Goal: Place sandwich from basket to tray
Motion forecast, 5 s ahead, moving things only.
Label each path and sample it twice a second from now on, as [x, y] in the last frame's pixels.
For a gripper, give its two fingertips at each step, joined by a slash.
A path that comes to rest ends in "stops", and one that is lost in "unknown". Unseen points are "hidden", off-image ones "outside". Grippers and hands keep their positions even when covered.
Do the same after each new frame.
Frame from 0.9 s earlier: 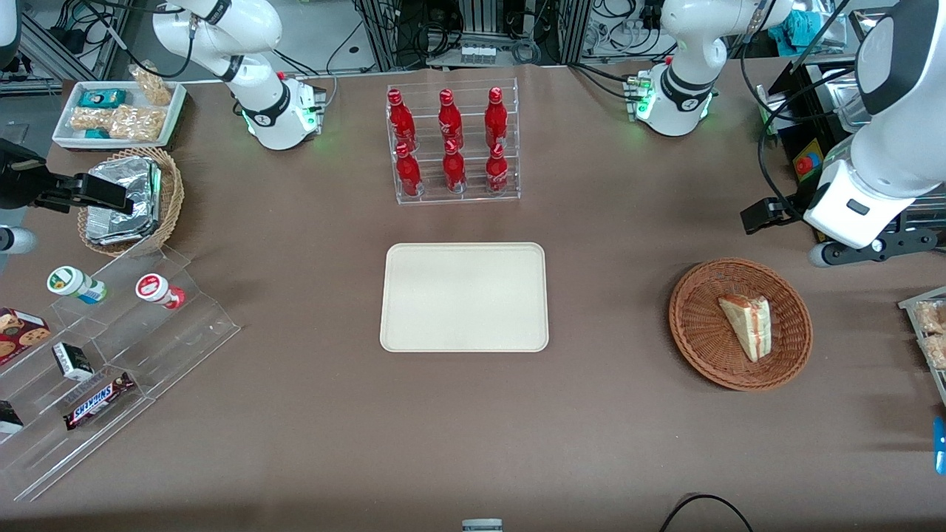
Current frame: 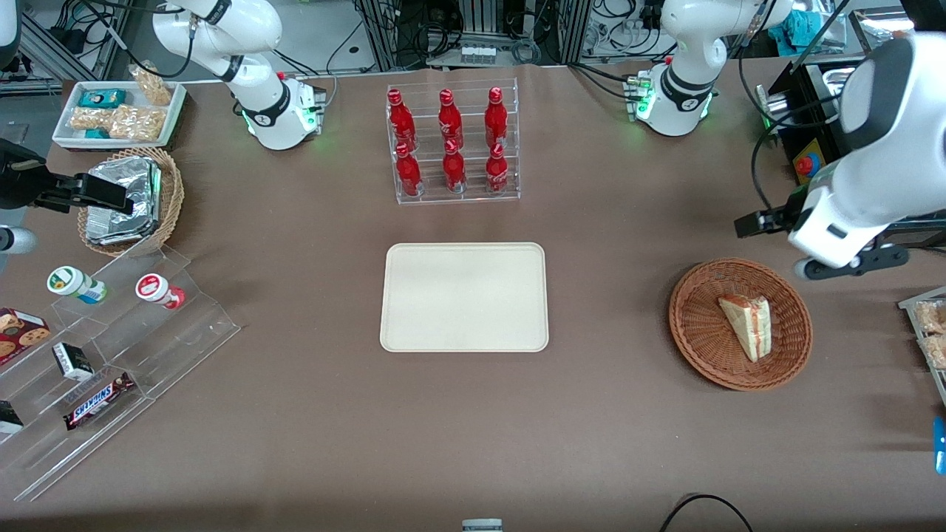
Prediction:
triangular sandwich: [748, 325] [748, 325] [748, 325] [748, 325] [748, 325] [753, 325] [688, 323] [588, 307] [536, 297] [498, 289] [469, 282]
gripper: [743, 232]/[797, 222] [732, 275]/[776, 263] [729, 294]/[768, 282] [728, 307]/[766, 295] [732, 320]/[766, 308] [751, 317]/[762, 313] [693, 313]/[702, 311] [590, 290]/[598, 289] [504, 267]/[512, 266] [467, 265]/[475, 263] [457, 271]/[486, 267]

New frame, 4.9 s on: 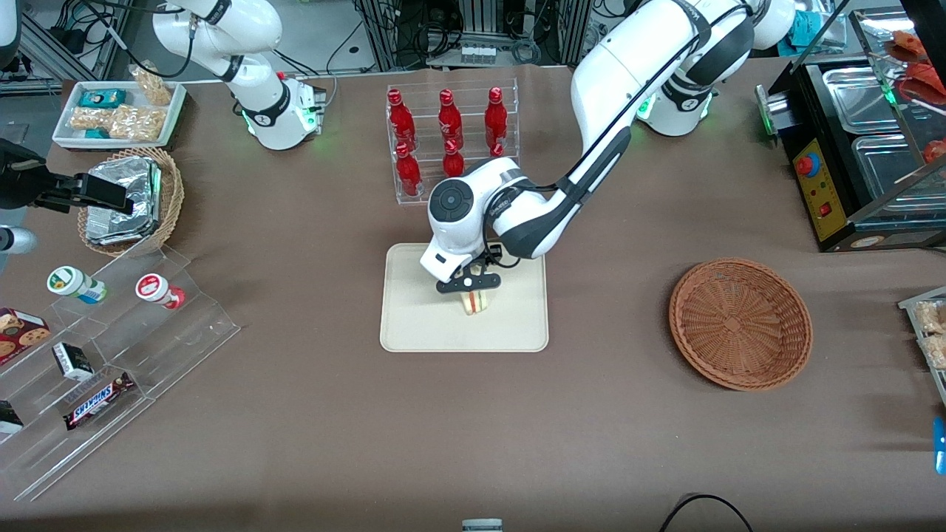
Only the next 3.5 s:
gripper: [460, 270]/[483, 267] [461, 280]/[501, 273] [572, 283]/[620, 269] [755, 235]/[811, 226] [766, 212]/[826, 204] [760, 188]/[819, 176] [766, 182]/[824, 170] [784, 185]/[838, 172]

